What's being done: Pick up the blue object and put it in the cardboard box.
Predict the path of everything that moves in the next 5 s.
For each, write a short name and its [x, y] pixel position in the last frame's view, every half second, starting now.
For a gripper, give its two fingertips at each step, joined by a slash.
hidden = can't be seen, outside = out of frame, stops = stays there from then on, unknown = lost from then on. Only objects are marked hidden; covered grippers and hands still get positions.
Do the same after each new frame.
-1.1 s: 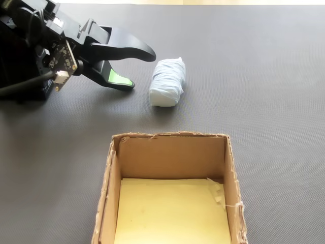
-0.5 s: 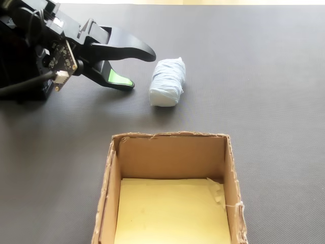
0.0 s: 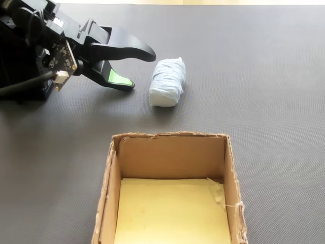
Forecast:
light blue yarn spool: [168, 82] [168, 82] [168, 82] [168, 82] [168, 82] [168, 82] [168, 82] [168, 82] [166, 83] [167, 82] [167, 72]
black gripper with green pad: [133, 86]/[154, 58] [133, 86]/[154, 58] [133, 86]/[154, 58] [133, 86]/[154, 58] [133, 86]/[154, 58] [135, 86]/[157, 59] [138, 72]/[166, 46] [138, 75]/[174, 57] [145, 91]/[185, 81] [150, 93]/[187, 86] [151, 86]/[186, 73]

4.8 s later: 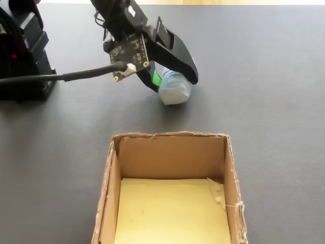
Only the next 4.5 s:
light blue yarn spool: [176, 80] [154, 60] [159, 41] [172, 78] [161, 142] [157, 213] [159, 217] stops
black gripper with green pad: [160, 92]/[196, 82] [136, 76]/[171, 60] [133, 61]/[173, 40] [142, 94]/[180, 84] [140, 152]/[166, 154] [164, 127]/[174, 106] [188, 62]/[210, 25] [159, 61]/[182, 29] [135, 82]/[161, 59] [131, 88]/[155, 64]

